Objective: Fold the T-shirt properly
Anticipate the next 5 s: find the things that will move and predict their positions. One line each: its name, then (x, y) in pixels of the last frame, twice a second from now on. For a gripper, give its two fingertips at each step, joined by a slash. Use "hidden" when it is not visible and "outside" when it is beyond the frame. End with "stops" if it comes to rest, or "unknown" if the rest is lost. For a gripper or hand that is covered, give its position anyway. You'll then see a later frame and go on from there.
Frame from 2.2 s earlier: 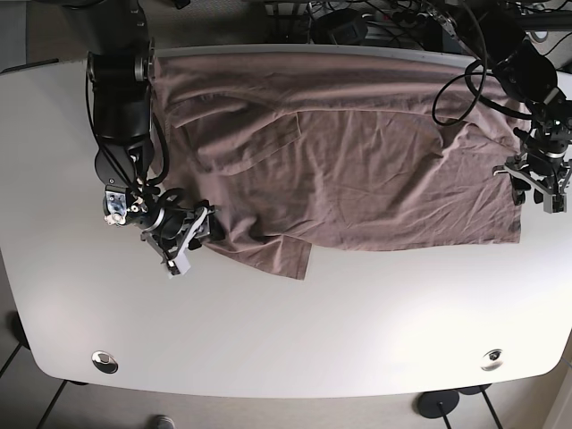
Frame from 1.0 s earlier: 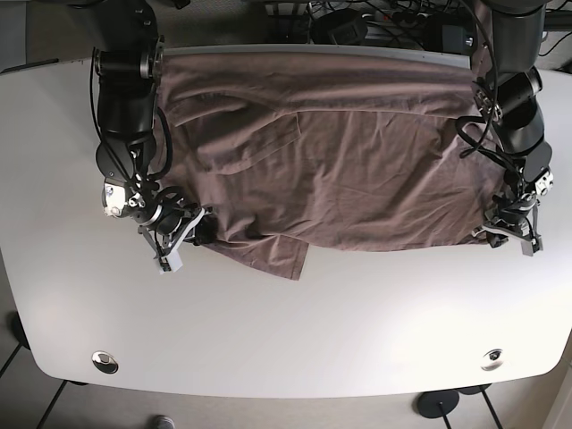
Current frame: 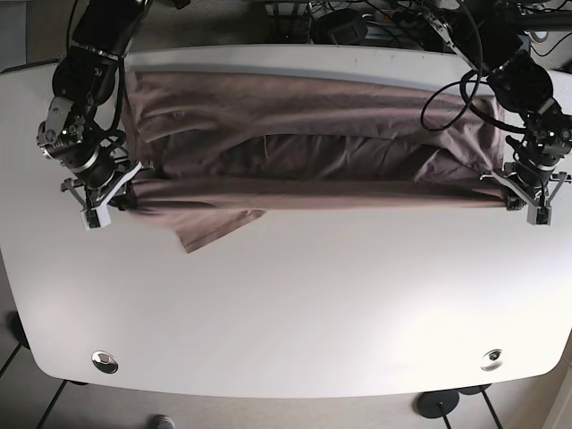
mauve T-shirt: (304, 147) (304, 131) (304, 131) (306, 129) (308, 127) (308, 126) (308, 129) (307, 147) (302, 176) (300, 176) (281, 176)
robot's left gripper: (517, 215)/(516, 215) (519, 166)/(518, 166) (513, 179)/(497, 176) (497, 159)/(482, 157) (494, 161)/(479, 160) (494, 161)/(480, 160) (497, 167)/(481, 164) (481, 163)/(466, 161) (515, 193)/(483, 192) (503, 176)/(478, 182) (457, 205)/(455, 204)
robot's right gripper: (128, 209)/(126, 209) (136, 151)/(123, 151) (182, 200)/(150, 205) (213, 204)/(184, 207) (189, 203)/(187, 203) (157, 128)/(155, 128) (189, 131)/(162, 138) (193, 150)/(185, 152) (176, 177)/(168, 179) stops

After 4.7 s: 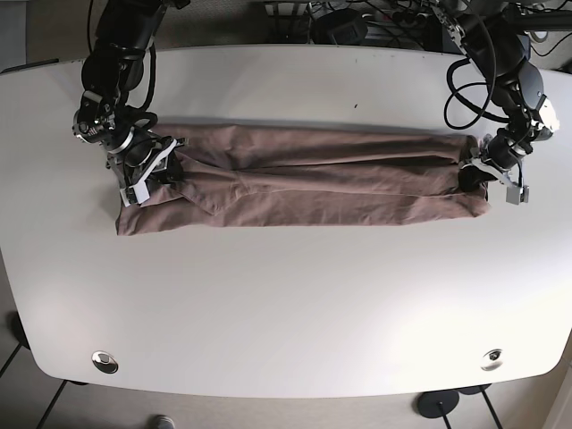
mauve T-shirt: (299, 176) (268, 177) (256, 177) (256, 177) (255, 176) (255, 177) (247, 178) (265, 187) (276, 187) stops
robot's left gripper: (471, 183)/(469, 184) (373, 204)/(370, 203) (323, 208)/(310, 205) (278, 214)/(254, 200) (393, 197)/(377, 193) (400, 177)/(397, 176) (396, 177)/(393, 176) (352, 176)/(350, 175) (352, 176)/(349, 175) (438, 207)/(434, 207) (459, 206)/(456, 206)
robot's right gripper: (176, 178)/(169, 179) (179, 178)/(171, 179) (183, 178)/(176, 180) (183, 179)/(176, 180) (155, 210)/(115, 210) (131, 183)/(109, 172) (158, 183)/(156, 182) (204, 205)/(201, 206) (299, 202)/(293, 204) (319, 186)/(280, 211) (370, 126)/(342, 152)

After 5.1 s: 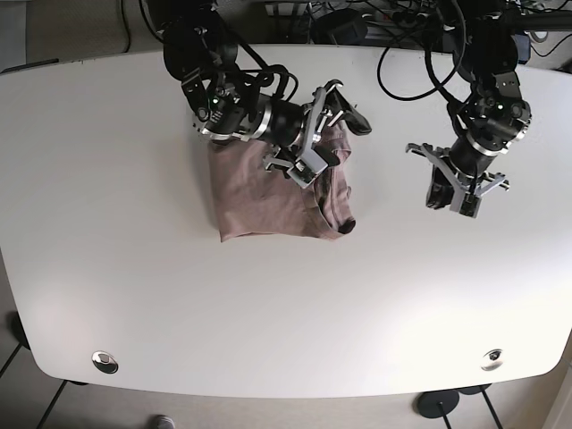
mauve T-shirt: (280, 184) (280, 183) (286, 195) (299, 216) (300, 222) (333, 215) (338, 212) (421, 189) (504, 166) (570, 147) (570, 147)
robot's left gripper: (440, 212)/(436, 211) (317, 165)/(314, 162) (338, 171)/(336, 169) (371, 262)/(368, 260) (396, 282)/(368, 275) (377, 273)/(348, 272) (357, 236)/(325, 228) (537, 194)/(511, 187) outside/(553, 194) (424, 235)/(394, 218) (418, 85)/(381, 80)
robot's right gripper: (363, 137)/(334, 163) (241, 241)/(227, 245) (232, 226)/(227, 228) (223, 193)/(219, 194) (210, 216)/(206, 217) (296, 163)/(293, 166) (249, 193)/(245, 195) (242, 199)/(238, 201) (243, 199)/(239, 200) (176, 194)/(172, 196) (158, 80)/(154, 80)

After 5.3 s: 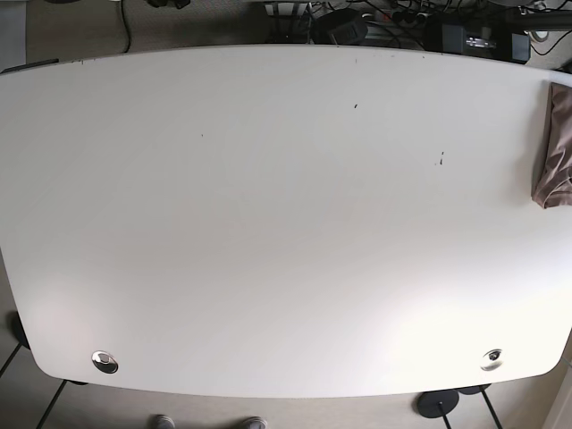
robot's left gripper: outside outside (394, 7)/(369, 5) (390, 5)/(365, 3) (391, 9)/(365, 7) (396, 10)/(370, 8) (394, 11)/(368, 9) (394, 14)/(368, 11) (394, 12)/(369, 9) (395, 15)/(369, 12) (395, 17)/(369, 14)
robot's right gripper: (165, 5)/(161, 6) (190, 0)/(187, 0) (194, 22)/(190, 22) stops

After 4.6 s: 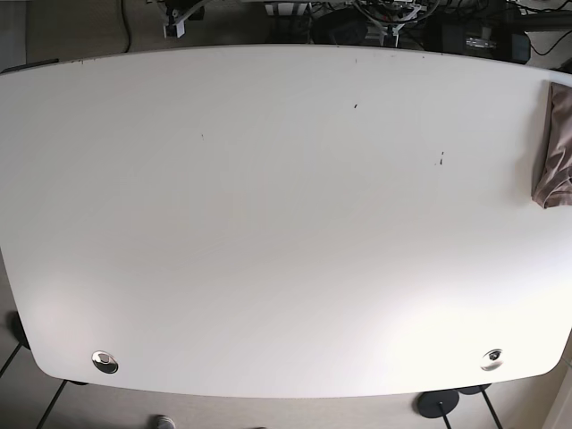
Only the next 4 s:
robot's left gripper: (395, 16)/(369, 14) (395, 18)/(369, 16) (396, 21)/(370, 19) (397, 20)/(371, 18) (399, 24)/(372, 21) stops

